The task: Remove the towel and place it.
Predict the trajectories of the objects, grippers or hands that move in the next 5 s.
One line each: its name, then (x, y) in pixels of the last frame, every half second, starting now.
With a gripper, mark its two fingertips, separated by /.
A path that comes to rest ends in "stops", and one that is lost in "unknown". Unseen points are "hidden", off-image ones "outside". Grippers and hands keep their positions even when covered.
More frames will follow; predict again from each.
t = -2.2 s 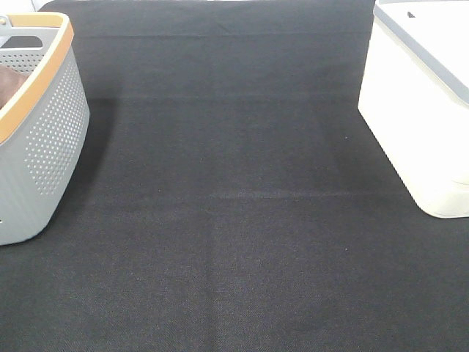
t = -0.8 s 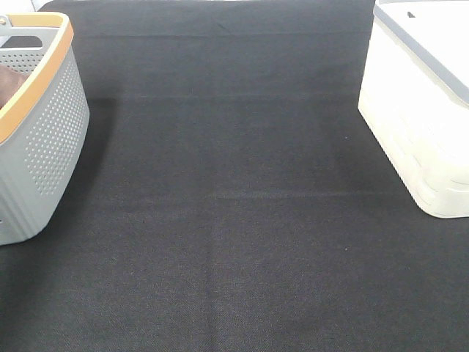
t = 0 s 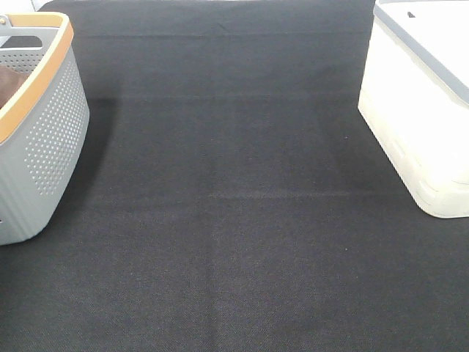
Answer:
brown towel: (7, 85) (7, 85) (7, 85) (7, 85) (7, 85) (8, 80) (12, 53) (36, 36) (94, 36) (201, 61) (250, 85)

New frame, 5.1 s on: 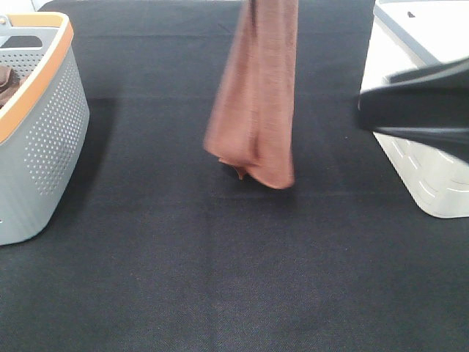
brown towel: (259, 92) (270, 88) (269, 84) (268, 82) (284, 79) (288, 67) (267, 76) (261, 85) (234, 88) (208, 70) (223, 65)
right gripper: (358, 110)/(388, 79) (251, 138)/(280, 102) (210, 155)/(245, 118) (217, 123)/(256, 92) (258, 82)/(287, 70) (283, 80)/(304, 67) (285, 82)/(306, 70) (299, 96)/(317, 83) (280, 104)/(298, 89) (241, 121)/(264, 105) (202, 133)/(229, 114)

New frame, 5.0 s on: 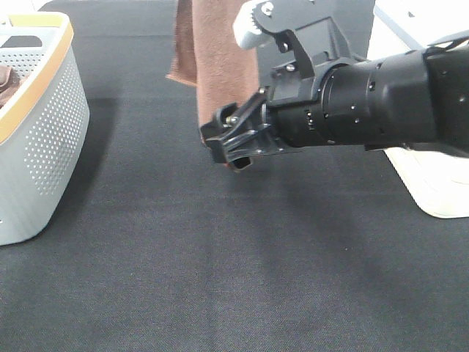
brown towel: (223, 65) (226, 68) (229, 72) (234, 74) (249, 71) (264, 68) (264, 67) (256, 72) (253, 73) (260, 68) (231, 75)
right gripper: (202, 133)/(229, 114) (194, 124)/(223, 104) (185, 115)/(217, 93) (184, 105)/(216, 84) (211, 96)/(236, 79) (238, 86)/(255, 74) (255, 80)/(265, 72) (242, 84)/(253, 76) (235, 86)/(246, 79) (237, 84)/(245, 78) (256, 69)/(261, 65)

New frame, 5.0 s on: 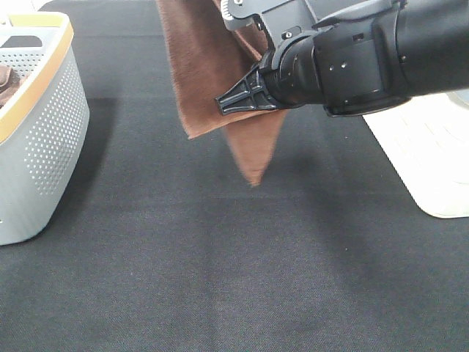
brown towel: (231, 75) (166, 80) (173, 84) (186, 87) (199, 91) (179, 98) (159, 105) (147, 114) (167, 136) (216, 96) (230, 83)
right gripper: (256, 69)/(261, 65) (259, 58)/(264, 54) (256, 42)/(260, 39) (252, 26)/(256, 23) (248, 10)/(252, 7) (212, 29)/(216, 24) (176, 47)/(181, 42) (164, 72)/(168, 67) (241, 126)/(246, 121) outside outside

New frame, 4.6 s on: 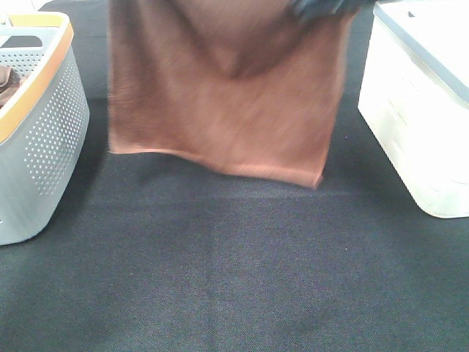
brown towel: (227, 87) (230, 83) (233, 79) (236, 77) (234, 109) (243, 140) (238, 155) (235, 168) (234, 179) (233, 190) (233, 192)
left gripper: outside outside outside (150, 35)/(155, 34) (141, 77)/(146, 76) (138, 127)/(144, 126) (129, 166)/(135, 165) (111, 166)/(126, 167) (83, 120)/(116, 128) (55, 75)/(106, 89) outside
right gripper: outside outside outside (334, 58)/(339, 55) (327, 126)/(331, 123) (341, 164)/(346, 161) (340, 188)/(344, 185) (342, 182)/(356, 180) (348, 144)/(384, 142) (355, 106)/(412, 104) outside

